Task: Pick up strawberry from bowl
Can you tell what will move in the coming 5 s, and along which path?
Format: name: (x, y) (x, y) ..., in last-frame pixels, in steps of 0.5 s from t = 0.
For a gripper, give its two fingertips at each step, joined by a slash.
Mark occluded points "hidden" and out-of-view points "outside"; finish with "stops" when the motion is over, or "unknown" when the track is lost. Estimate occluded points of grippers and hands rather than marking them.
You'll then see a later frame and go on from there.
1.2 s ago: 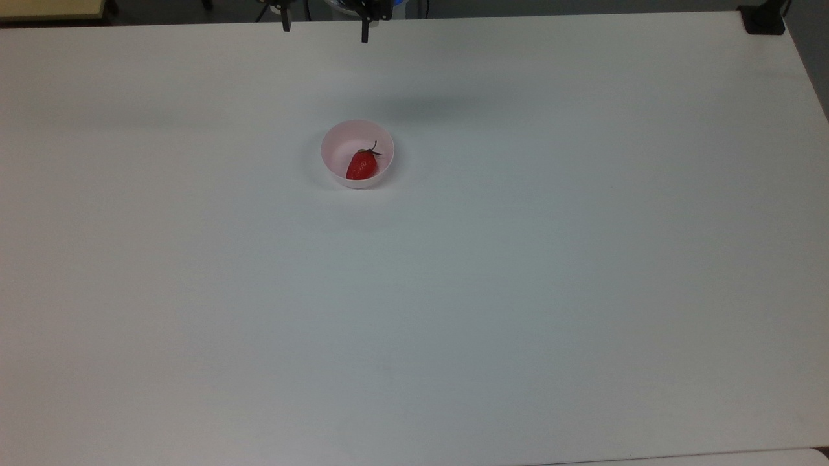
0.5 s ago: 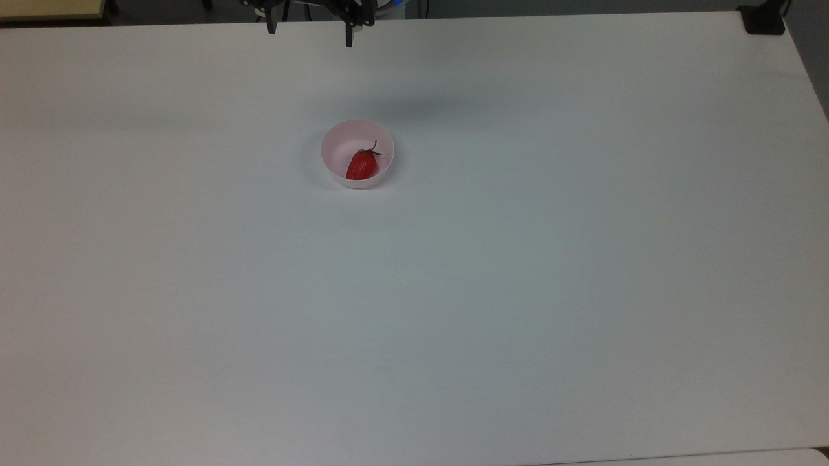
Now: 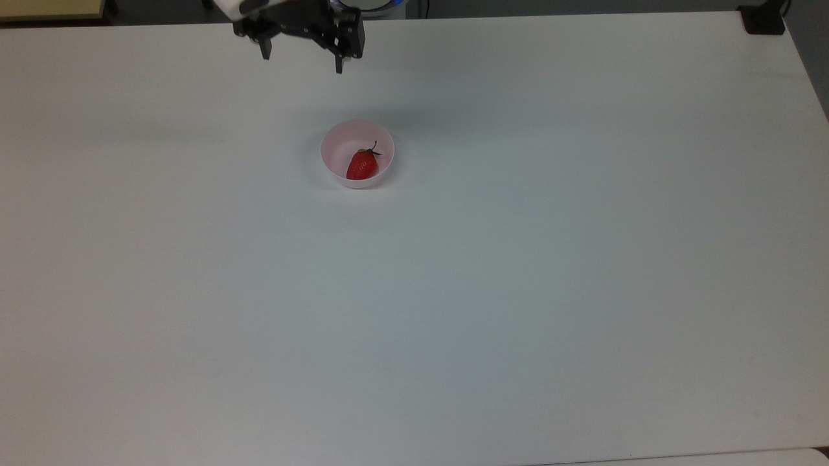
red strawberry: (363, 164) (363, 164) (363, 164) (363, 164) (359, 167) (351, 159) (337, 136) (295, 152) (263, 186) (251, 197) (253, 194)
gripper: (273, 59)/(338, 70) (299, 99)/(353, 115) (330, 138)/(373, 160) (343, 158)/(379, 179) (346, 163)/(377, 180) (349, 157)/(371, 169) (334, 128)/(359, 139) (279, 139)/(306, 149) (259, 184)/(284, 194) (225, 188)/(267, 207) (243, 139)/(305, 159)

